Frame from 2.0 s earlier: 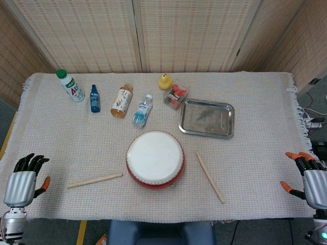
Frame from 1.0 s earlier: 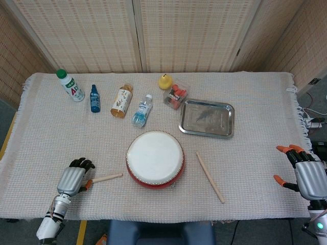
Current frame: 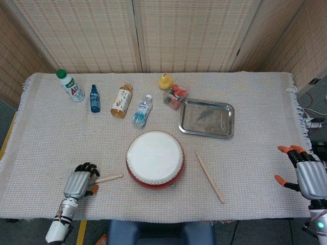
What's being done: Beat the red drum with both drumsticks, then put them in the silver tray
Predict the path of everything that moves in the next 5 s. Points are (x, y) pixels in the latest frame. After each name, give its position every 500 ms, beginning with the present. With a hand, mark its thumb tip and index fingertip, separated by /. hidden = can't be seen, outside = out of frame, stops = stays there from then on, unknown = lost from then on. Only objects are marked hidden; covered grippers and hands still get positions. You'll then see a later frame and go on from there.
wooden drumstick: (96, 181) (97, 186) (97, 186) (96, 186) (91, 180) (78, 173) (70, 169) (69, 168) (67, 168) (66, 173) (66, 174)
left robot hand: (97, 186)/(99, 176) (98, 188)/(99, 183) (102, 188)/(104, 182) (104, 188)/(105, 182) (98, 181)/(97, 176) (81, 172)/(82, 167) (68, 168)/(74, 166) (68, 164)/(76, 170) (69, 164)/(77, 171) (75, 170)/(79, 176) (73, 169)/(78, 181)
right robot hand: (275, 176)/(278, 147) (276, 176)/(279, 148) (276, 176)/(280, 148) (277, 176)/(281, 148) (276, 175)/(279, 147) (276, 174)/(279, 145) (277, 171)/(282, 142) stops

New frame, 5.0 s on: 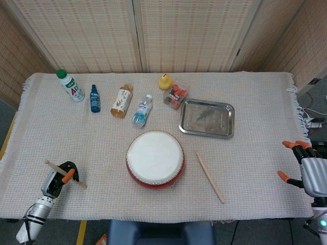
wooden drumstick: (66, 174) (66, 176) (64, 180) (62, 186) (67, 186) (80, 180) (74, 180) (65, 181) (61, 182) (65, 184) (67, 175)
left robot hand: (73, 169)/(78, 181) (78, 172)/(76, 185) (77, 177)/(75, 189) (79, 181)/(75, 194) (83, 182)/(78, 195) (87, 182)/(81, 193) (86, 182)/(79, 189) (81, 185)/(75, 190) (79, 186)/(73, 192) (77, 182)/(72, 188) (76, 172)/(71, 180)
right robot hand: (278, 171)/(283, 142) (278, 171)/(283, 142) (277, 171)/(282, 142) (276, 170)/(280, 142) (276, 171)/(280, 142) (277, 171)/(282, 142) (276, 170)/(280, 141) (274, 170)/(278, 141) (272, 170)/(276, 141) (272, 171)/(276, 142) (261, 176)/(259, 148)

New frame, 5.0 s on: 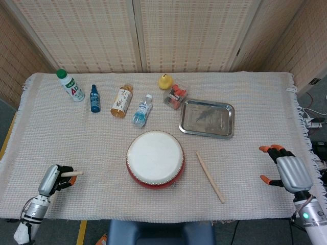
wooden drumstick: (67, 175) (71, 168) (71, 166) (71, 167) (70, 167) (70, 167) (70, 167) (70, 168) (69, 168) (67, 168) (67, 169)
wooden drumstick: (211, 178) (211, 178) (211, 178) (212, 176) (217, 170) (218, 170) (216, 170) (210, 173) (207, 179) stops
left robot hand: (76, 172)/(71, 180) (77, 162)/(71, 170) (76, 160)/(71, 168) (76, 161)/(71, 169) (76, 161)/(70, 169) (76, 161)/(70, 169) (75, 161)/(70, 169) (75, 162)/(70, 170) (75, 162)/(69, 170) stops
right robot hand: (261, 176)/(259, 148) (231, 184)/(225, 166) (213, 187)/(204, 172) (211, 187)/(198, 162) (221, 175)/(213, 152) (218, 165)/(215, 153) (210, 159)/(208, 158) (200, 172)/(198, 167) (196, 187)/(196, 175) (198, 183)/(199, 175) (198, 181)/(200, 175)

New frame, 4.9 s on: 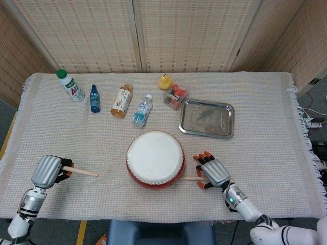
wooden drumstick: (67, 168) (65, 169) (63, 169) (63, 170) (64, 170) (64, 170) (65, 170) (65, 170) (64, 171) (65, 171) (79, 165)
wooden drumstick: (207, 179) (207, 176) (213, 160) (219, 150) (223, 148) (224, 151) (227, 152) (226, 153) (219, 152) (209, 157) (205, 154)
left robot hand: (73, 163)/(67, 171) (71, 163)/(65, 171) (69, 164)/(63, 172) (69, 164)/(63, 172) (69, 164)/(63, 173) (69, 164)/(64, 173) (71, 164)/(64, 173) (71, 165)/(64, 173) (70, 166)/(64, 173) (71, 165)/(65, 173) (84, 161)/(77, 168)
right robot hand: (198, 182)/(200, 176) (198, 178)/(199, 173) (204, 160)/(206, 155) (217, 147)/(213, 145) (219, 145)/(211, 146) (218, 152)/(210, 154) (215, 157)/(209, 161) (213, 158)/(207, 165) (208, 159)/(208, 169) (203, 161)/(205, 170) (205, 155)/(208, 164)

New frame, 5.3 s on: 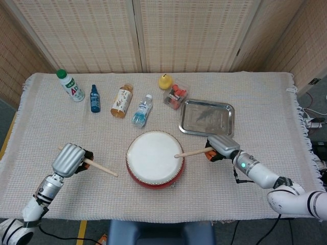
wooden drumstick: (88, 162) (105, 152) (114, 148) (115, 144) (114, 143) (116, 146) (113, 144) (114, 146) (112, 143) stops
wooden drumstick: (204, 151) (187, 140) (184, 136) (186, 137) (186, 138) (181, 138) (183, 141) (181, 138) (184, 140) (185, 141) (183, 139)
left robot hand: (92, 158)/(86, 164) (108, 148)/(102, 155) (116, 144)/(110, 150) (118, 140)/(112, 147) (117, 139)/(111, 146) (119, 142)/(112, 148) (116, 140)/(110, 147) (117, 142)/(111, 148) (115, 139)/(109, 146) stops
right robot hand: (207, 151)/(211, 159) (191, 139)/(195, 147) (188, 136)/(192, 143) (191, 137)/(195, 145) (190, 137)/(194, 145) (186, 137)/(189, 145) (187, 140)/(191, 148) (186, 137)/(190, 145) (188, 140)/(192, 147) (189, 141)/(193, 149) (187, 139)/(191, 146)

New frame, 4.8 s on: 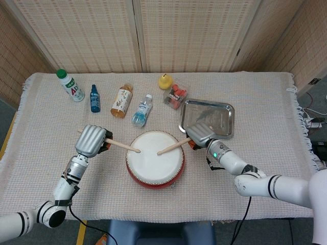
wooden drumstick: (109, 141) (113, 146) (102, 137) (96, 138) (92, 140) (89, 140) (87, 139) (97, 141) (116, 144) (127, 142) (132, 140)
wooden drumstick: (184, 141) (179, 135) (185, 141) (201, 127) (219, 115) (215, 115) (207, 122) stops
left robot hand: (112, 136)/(106, 143) (115, 142)/(109, 149) (106, 133)/(100, 140) (100, 133)/(94, 141) (96, 135)/(90, 142) (94, 135)/(88, 143) (92, 135)/(86, 142) (100, 136)/(94, 144) (119, 139)/(113, 146) (129, 137)/(123, 144) (135, 137)/(129, 143)
right robot hand: (189, 141)/(193, 149) (184, 135)/(188, 142) (189, 141)/(193, 149) (204, 128)/(207, 136) (224, 117)/(224, 124) (219, 118)/(217, 126) (212, 127)/(212, 106) (204, 127)/(202, 107) (186, 138)/(182, 118) (164, 148)/(163, 132) (152, 152)/(153, 137)

